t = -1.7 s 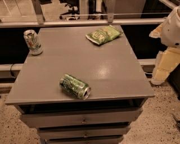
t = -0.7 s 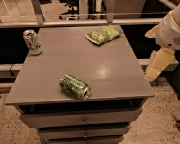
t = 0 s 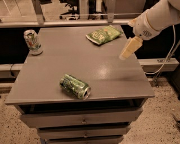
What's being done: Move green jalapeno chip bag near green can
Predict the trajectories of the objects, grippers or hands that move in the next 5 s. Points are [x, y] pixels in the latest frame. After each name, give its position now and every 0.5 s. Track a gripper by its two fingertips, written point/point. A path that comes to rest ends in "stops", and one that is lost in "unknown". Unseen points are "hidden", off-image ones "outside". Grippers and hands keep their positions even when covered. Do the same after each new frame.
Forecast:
green jalapeno chip bag: [104, 35] [104, 35] [104, 35] [104, 35] [104, 35] [104, 34] [105, 31] [104, 30] [104, 30] [103, 32] [101, 35]
robot gripper: [122, 58]/[129, 24] [114, 53]/[122, 24] [107, 47]/[116, 24] [99, 42]/[111, 24] [96, 41]/[108, 25] [97, 39]/[107, 26] [103, 36]/[107, 28] [105, 33]/[107, 31] [105, 32]/[106, 31] [105, 31]/[106, 29] [104, 32]/[105, 30]

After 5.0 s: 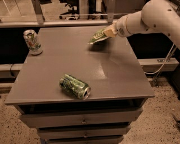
green jalapeno chip bag: [101, 35] [98, 41] [95, 47] [92, 53] [91, 58] [94, 63] [94, 64] stops
robot gripper: [104, 32]/[105, 30] [102, 37]/[102, 34] [101, 42]/[101, 40] [100, 49]/[100, 46] [101, 54]/[100, 51] [101, 57]/[101, 54] [104, 59]/[104, 56] [109, 63]/[108, 51] [116, 73]/[112, 37] [116, 73]/[111, 37] [113, 72]/[108, 38]

